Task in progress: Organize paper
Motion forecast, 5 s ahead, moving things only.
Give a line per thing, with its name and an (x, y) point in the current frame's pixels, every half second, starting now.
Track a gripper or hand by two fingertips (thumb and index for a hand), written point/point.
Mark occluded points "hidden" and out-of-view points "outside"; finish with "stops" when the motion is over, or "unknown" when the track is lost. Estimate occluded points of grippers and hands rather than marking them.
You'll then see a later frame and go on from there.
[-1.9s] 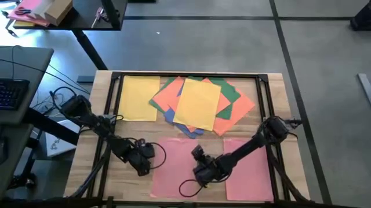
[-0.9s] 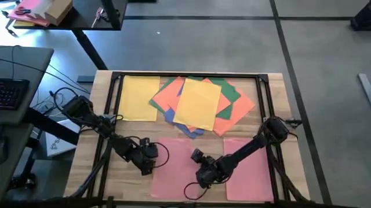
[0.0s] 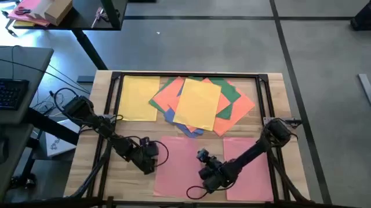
pink paper sheet: (179, 167) (179, 167) (180, 168) (180, 168) (181, 168) (181, 166) (181, 165) (182, 164) (185, 166) (192, 165) (225, 159)
left gripper: (157, 166)/(155, 161) (157, 165)/(156, 160) (158, 165)/(157, 160) (159, 164)/(159, 159) (160, 164)/(159, 159) (161, 163)/(160, 159) (162, 162)/(161, 157) (166, 157)/(166, 152) (171, 156)/(171, 150) (172, 152)/(172, 145) (164, 143)/(164, 133)
right gripper: (201, 179)/(201, 172) (202, 178)/(201, 170) (202, 176)/(202, 168) (202, 176)/(202, 169) (202, 180)/(202, 172) (202, 178)/(201, 171) (201, 179)/(200, 172) (200, 179)/(200, 174) (199, 179)/(198, 176) (202, 181)/(201, 179) (223, 170)/(223, 168)

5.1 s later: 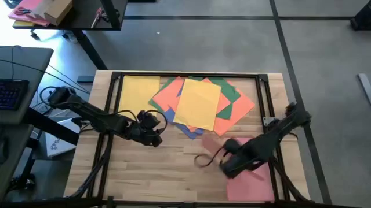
pink paper sheet: (233, 158) (246, 156) (248, 172) (248, 171) stops
left gripper: (162, 140)/(162, 131) (161, 145)/(162, 134) (160, 146)/(162, 135) (160, 146)/(162, 135) (160, 146)/(162, 135) (161, 146)/(162, 135) (160, 147)/(162, 136) (157, 147)/(162, 136) (154, 143)/(163, 133) (154, 141)/(164, 133) (158, 140)/(166, 133)
right gripper: (228, 168)/(228, 165) (243, 162)/(243, 160) (239, 165)/(238, 163) (238, 165)/(237, 163) (237, 165)/(236, 163) (236, 165)/(235, 162) (237, 166)/(236, 163) (238, 166)/(237, 161) (229, 160)/(228, 152) (215, 151)/(214, 142) (218, 149)/(216, 140)

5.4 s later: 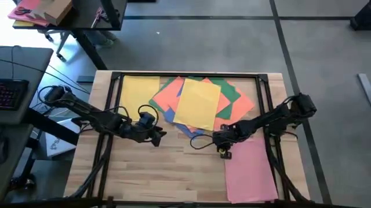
left gripper: (161, 138)/(166, 133) (165, 136)/(170, 130) (170, 134)/(174, 128) (174, 133)/(177, 125) (176, 133)/(178, 125) (177, 134)/(179, 124) (178, 134)/(179, 124) (179, 134)/(179, 123) (181, 136)/(180, 123) (181, 135)/(181, 123) (179, 132)/(180, 122)
right gripper: (220, 147)/(219, 139) (220, 145)/(219, 136) (220, 142)/(219, 133) (220, 140)/(219, 130) (219, 139)/(218, 128) (218, 138)/(217, 126) (217, 139)/(216, 127) (215, 142)/(215, 131) stops

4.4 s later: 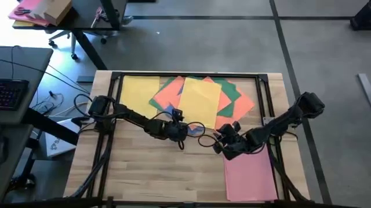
yellow paper sheet: (199, 103) (199, 103) (200, 103) (201, 103) (197, 100) (163, 84) (141, 88) (141, 97) stops
left gripper: (181, 135)/(181, 123) (179, 132)/(180, 122) (180, 130)/(181, 122) (182, 125)/(183, 121) (183, 117)/(183, 115) (158, 99)/(158, 96) (134, 107)/(134, 105) (132, 118)/(132, 116) stops
right gripper: (214, 144)/(214, 133) (214, 144)/(214, 133) (214, 144)/(214, 133) (214, 144)/(213, 134) (214, 145)/(214, 134) (214, 143)/(214, 132) (211, 135)/(209, 123) (208, 128)/(209, 116) (208, 128)/(209, 116) (208, 130)/(209, 118) (208, 132)/(209, 119)

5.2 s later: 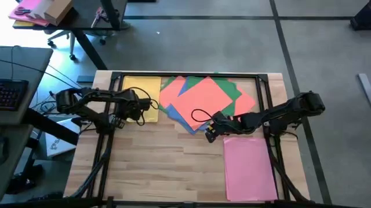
left gripper: (132, 117)/(132, 114) (131, 116)/(131, 113) (132, 116)/(131, 113) (133, 116)/(130, 112) (134, 114)/(127, 110) (147, 102)/(142, 96) (167, 83)/(159, 79) (163, 83)/(157, 79) stops
right gripper: (208, 132)/(209, 120) (208, 132)/(209, 120) (208, 131)/(209, 119) (208, 129)/(209, 117) (208, 129)/(209, 118) (203, 123)/(209, 116) (201, 120)/(207, 114) stops
human hand: outside outside outside outside outside outside (148, 201)/(138, 196) (147, 195)/(136, 188) (148, 195)/(138, 188) (148, 193)/(137, 185) (147, 190)/(136, 182)

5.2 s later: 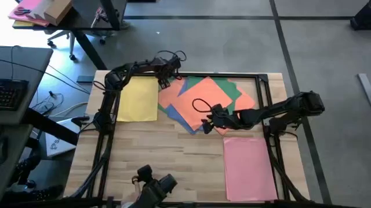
orange paper sheet: (202, 103) (202, 103) (202, 103) (202, 103) (202, 103) (202, 103) (203, 103) (206, 102) (209, 106) (186, 117) (161, 141)
left gripper: (162, 83)/(157, 79) (184, 77)/(173, 75) (187, 103)/(180, 98) (190, 140)/(190, 129) (193, 140)/(192, 127) (194, 139)/(194, 126) (195, 142)/(195, 125) (198, 144)/(198, 125) (201, 133)/(201, 127) (175, 134)/(175, 130) (153, 163)/(154, 159)
right gripper: (201, 121)/(207, 116) (205, 124)/(210, 117) (220, 132)/(220, 121) (221, 137)/(222, 124) (217, 135)/(220, 126) (215, 135)/(219, 127) (214, 135)/(219, 127) (214, 135)/(219, 127) (214, 135)/(219, 127) (222, 129)/(225, 121) (220, 124)/(224, 116)

